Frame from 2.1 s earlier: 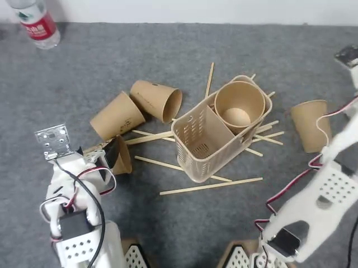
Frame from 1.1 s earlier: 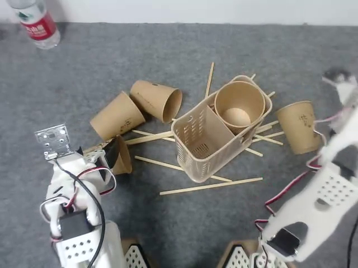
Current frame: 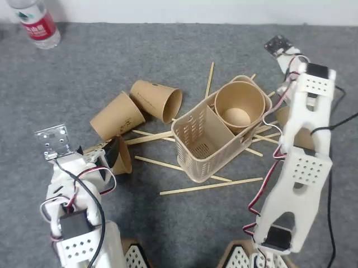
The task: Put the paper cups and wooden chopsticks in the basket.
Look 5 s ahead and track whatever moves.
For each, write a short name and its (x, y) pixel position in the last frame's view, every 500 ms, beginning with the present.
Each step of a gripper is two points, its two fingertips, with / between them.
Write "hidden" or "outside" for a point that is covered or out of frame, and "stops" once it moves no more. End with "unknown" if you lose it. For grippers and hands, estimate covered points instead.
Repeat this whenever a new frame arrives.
brown paper cup: (297, 128) (317, 134) (338, 147) (340, 167) (341, 164) (343, 154) (346, 145) (306, 132) (267, 119) (244, 110) (246, 106)
right gripper: (290, 112)/(312, 102) (305, 122)/(325, 114) (344, 142)/(352, 138) (357, 167)/(357, 164) (357, 164)/(357, 162) (357, 154)/(357, 152) (357, 144)/(357, 142) (322, 132)/(325, 130) (287, 120)/(292, 118) (266, 111)/(272, 109) (265, 105)/(272, 102)

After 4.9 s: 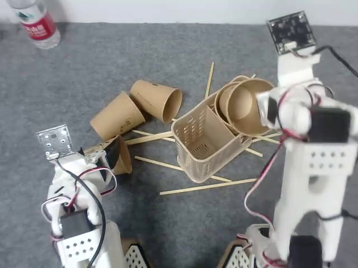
beige plastic basket: (222, 128) (222, 128) (223, 123) (234, 113) (276, 130) (308, 142) (299, 140) (291, 137) stops
brown paper cup: (239, 107) (239, 107) (241, 104) (258, 99) (303, 116) (337, 129) (327, 126) (317, 124) stops
brown paper cup: (248, 107) (241, 104) (242, 101) (259, 98) (305, 113) (340, 126) (329, 123) (318, 121) stops
wooden chopstick: (211, 186) (211, 186) (211, 186) (211, 186) (208, 187) (206, 188) (204, 188) stops
wooden chopstick: (218, 137) (218, 137) (218, 137) (217, 137) (215, 137) (213, 136) (207, 133) (201, 130) stops
left gripper: (82, 147)/(119, 137) (82, 147)/(119, 137) (82, 147)/(119, 137) (82, 147)/(119, 137) (82, 147)/(119, 137) (81, 147)/(119, 136) (78, 143)/(116, 132) (74, 139)/(114, 128) (107, 118)/(142, 117) (140, 97)/(171, 107) (150, 102)/(177, 113)
right gripper: (267, 107)/(274, 104) (259, 99)/(266, 97) (261, 101)/(268, 99) (279, 94)/(286, 92) (323, 111)/(326, 110) (356, 124)/(356, 123) (345, 121)/(349, 120) (333, 117)/(341, 117) (338, 126)/(349, 125) (342, 136)/(357, 134) (337, 135)/(357, 133)

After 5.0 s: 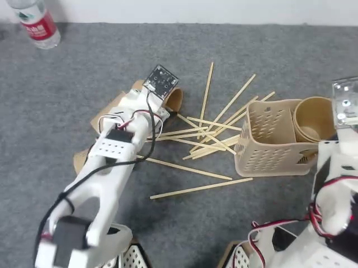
brown paper cup: (157, 100) (155, 99) (154, 89) (153, 79) (176, 108) (198, 120) (212, 131) (211, 141) (229, 136) (297, 127) (315, 123)
wooden chopstick: (201, 130) (201, 131) (193, 143) (185, 154) (183, 156) (183, 156) (183, 156) hidden (183, 156) stops
wooden chopstick: (163, 135) (163, 135) (163, 139) (163, 144) (163, 145) (163, 145) hidden (163, 145) hidden (163, 145) (163, 145)
wooden chopstick: (169, 138) (169, 138) (169, 142) (169, 147) (169, 148) (169, 148) hidden (169, 148) hidden (169, 148) (169, 148)
left gripper: (150, 102)/(177, 113) (158, 106)/(166, 111) (148, 92)/(154, 96) (138, 77)/(143, 81) (157, 89)/(162, 92) (180, 96)/(184, 99) (196, 103)/(200, 106) (195, 113)/(199, 117) (181, 108)/(209, 131) (112, 87)/(153, 100) (95, 89)/(134, 94)
right gripper: (337, 135)/(357, 133) (337, 135)/(357, 133) (338, 133)/(357, 132) (339, 131)/(357, 130) (284, 116)/(322, 111) (229, 125)/(260, 112) (224, 126)/(246, 117) (221, 123)/(236, 118) (243, 124)/(256, 114) (316, 115)/(327, 112) (338, 114)/(347, 113)

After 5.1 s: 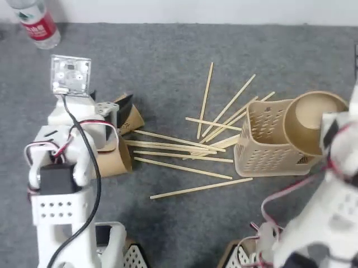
brown paper cup: (316, 123) (323, 113) (321, 118) stops
brown paper cup: (117, 117) (117, 117) (117, 117) (117, 117) (117, 117) (116, 118) (106, 123) (70, 136) (62, 140) stops
left gripper: (95, 90)/(133, 94) (80, 106)/(116, 103) (80, 106)/(116, 103) (98, 100)/(133, 99) (115, 94)/(149, 95) (111, 102)/(143, 101) (94, 110)/(126, 107) (54, 132)/(81, 128) (19, 145)/(44, 140) (17, 151)/(43, 147) (10, 163)/(35, 157)
right gripper: (340, 114)/(348, 114) (340, 111)/(348, 112) (344, 116)/(357, 119) (338, 124)/(357, 126) (331, 133)/(356, 134) (331, 135)/(355, 136) (331, 135)/(355, 136) (331, 135)/(355, 136) (317, 132)/(342, 132) (308, 129)/(333, 129) (302, 128)/(327, 128)

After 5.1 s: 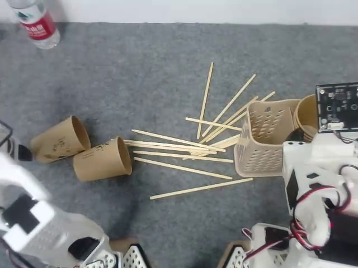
brown paper cup: (62, 140) (62, 140) (60, 138) (56, 131) (80, 124) (89, 122) (89, 122) (89, 122) (78, 130) (64, 141) (53, 149)
left gripper: (8, 166)/(32, 159) (2, 159)/(27, 152) (9, 151)/(34, 145) (3, 150)/(27, 142) (6, 157)/(30, 151) (29, 129)/(57, 124) (69, 79)/(98, 84) (87, 82)/(114, 92) (71, 102)/(91, 110) (47, 124)/(60, 126) (29, 143)/(37, 142)
right gripper: (300, 128)/(326, 127) (300, 128)/(326, 127) (300, 128)/(326, 127) (300, 128)/(326, 127) (300, 128)/(326, 127) (300, 128)/(326, 127) (295, 134)/(319, 133) stops

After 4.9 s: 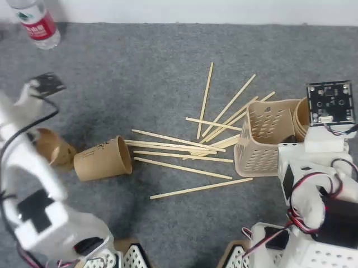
brown paper cup: (53, 149) (53, 148) (58, 140) (82, 105) (107, 71) (221, 78) (318, 91) (342, 102) (332, 110) (324, 114) (324, 114)
left gripper: (28, 141)/(35, 140) (35, 153)/(43, 151) (44, 153)/(52, 150) (62, 104)/(69, 103) (79, 55)/(86, 56) (193, 52)/(200, 54) (299, 62)/(305, 65) (327, 79)/(332, 82) (313, 84)/(322, 93) (252, 56)/(274, 73) (152, 102)/(175, 114)
right gripper: (293, 135)/(318, 134) (293, 136)/(318, 135) (294, 141)/(317, 140) (296, 168)/(316, 167) (299, 194)/(315, 194) (295, 190)/(303, 190) (292, 184)/(296, 185) stops

